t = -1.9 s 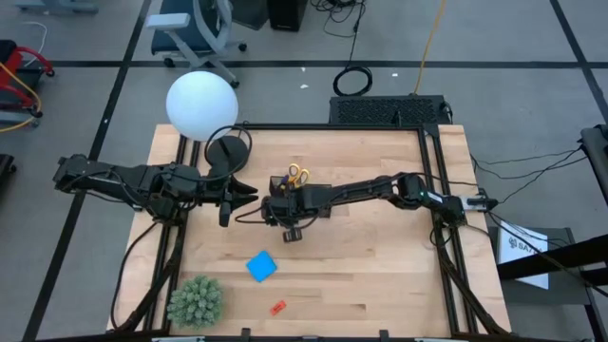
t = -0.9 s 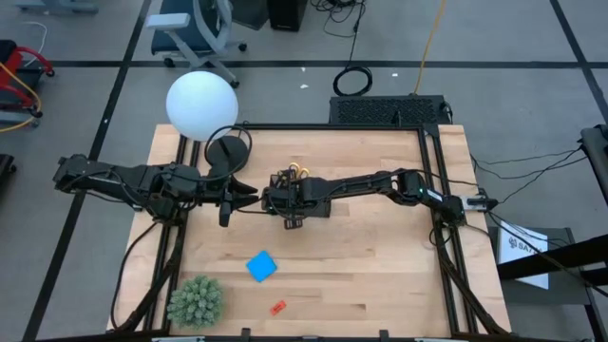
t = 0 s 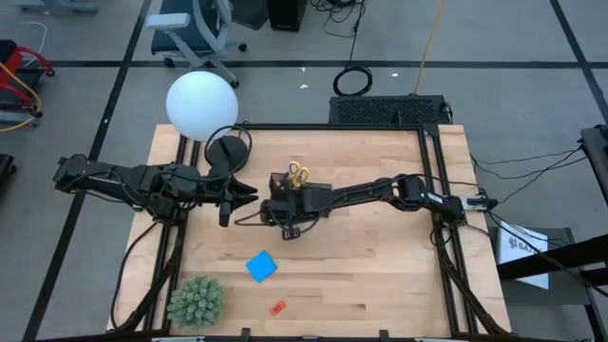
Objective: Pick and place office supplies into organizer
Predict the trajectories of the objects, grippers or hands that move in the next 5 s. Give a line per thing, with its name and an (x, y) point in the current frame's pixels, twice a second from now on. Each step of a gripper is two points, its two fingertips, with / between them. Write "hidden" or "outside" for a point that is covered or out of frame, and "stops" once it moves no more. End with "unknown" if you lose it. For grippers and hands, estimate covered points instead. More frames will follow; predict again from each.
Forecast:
robot's right gripper: (280, 210)/(279, 202) (276, 251)/(275, 242) (274, 285)/(271, 276) (273, 304)/(269, 294) (275, 317)/(271, 308) (285, 315)/(280, 307) (284, 316)/(278, 308) (279, 319)/(274, 310) (276, 313)/(271, 305) (280, 311)/(276, 302) (284, 309)/(280, 301)

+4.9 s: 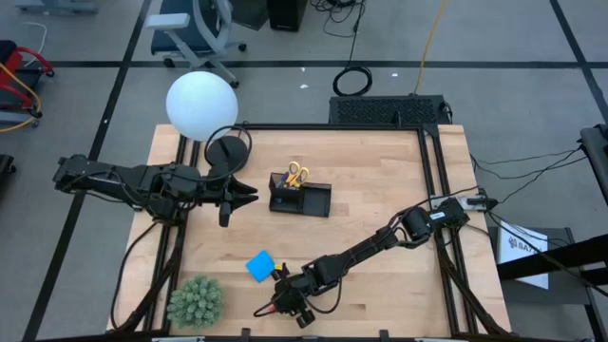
red eraser: (274, 308) (273, 308) (275, 308) (267, 291) (260, 275) hidden hidden hidden hidden hidden hidden
robot's right gripper: (284, 309)/(280, 301) (283, 308)/(281, 305) (282, 308)/(280, 305) (274, 305)/(272, 302) (271, 284)/(270, 280) (267, 244)/(268, 240) (276, 217)/(278, 214) (282, 205)/(284, 202) (282, 199)/(284, 196) stops

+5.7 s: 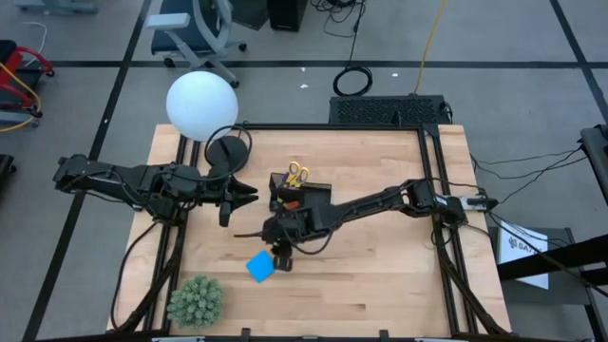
robot's right gripper: (271, 248)/(272, 240) (273, 265)/(276, 259) (271, 272)/(274, 267) (268, 268)/(271, 263) (269, 269)/(273, 265) (270, 273)/(273, 270) (265, 274)/(268, 271) (269, 266)/(272, 263) (271, 266)/(274, 263) (271, 267)/(274, 264) (273, 273)/(276, 270)

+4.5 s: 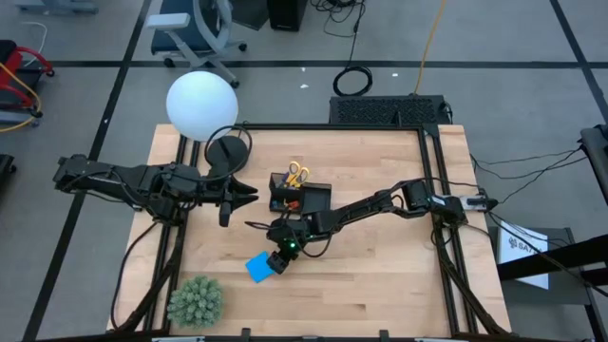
blue sticky note pad: (260, 267) (260, 267) (260, 266) (259, 266) (258, 267) (257, 267) (252, 263) (245, 240) (255, 222) (282, 208) (306, 202)
robot's right gripper: (271, 267)/(274, 264) (273, 273)/(276, 270) (270, 274)/(273, 270) (269, 271)/(273, 268) (270, 271)/(272, 269) (271, 268)/(271, 268) (265, 265)/(265, 265) (252, 246)/(252, 246) (252, 237)/(252, 237) (287, 215)/(287, 215) (309, 209)/(309, 209)

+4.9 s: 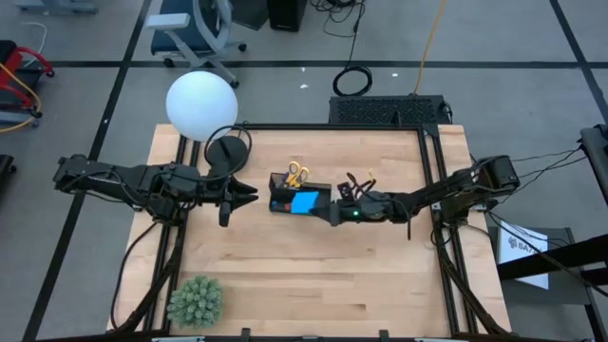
blue sticky note pad: (304, 202) (313, 202) (315, 193) (317, 191) (317, 193) (317, 194) (316, 195) (314, 198) stops
robot's right gripper: (308, 209)/(308, 209) (316, 208)/(316, 208) (319, 197)/(319, 197) (321, 195)/(321, 195) (322, 197)/(322, 197) (322, 196)/(322, 196) (319, 199)/(319, 199) (318, 199)/(320, 199) (315, 193)/(317, 194) (315, 179)/(315, 180) (316, 177)/(315, 178)

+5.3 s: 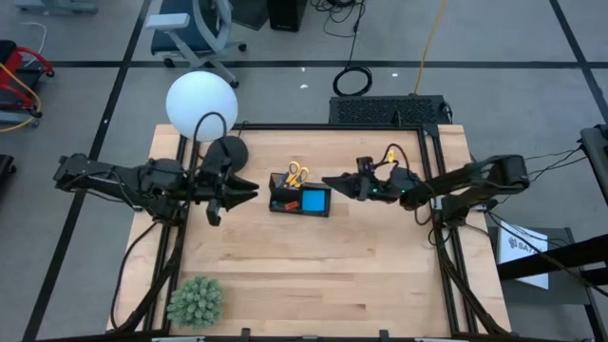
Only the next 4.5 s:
robot's left gripper: (260, 187)/(258, 194) (258, 189)/(256, 196) (245, 182)/(243, 190) (227, 170)/(225, 178) (210, 163)/(209, 171) (219, 173)/(217, 181) (204, 170)/(202, 177) (201, 171)/(199, 178) (203, 166)/(202, 172) (221, 172)/(220, 179)
robot's right gripper: (324, 178)/(321, 177) (343, 175)/(341, 172) (357, 165)/(354, 161) (375, 158)/(373, 152) (399, 154)/(398, 146) (409, 159)/(407, 151) (421, 156)/(419, 148) (430, 153)/(428, 145) (433, 147)/(432, 140) (427, 150)/(426, 143)

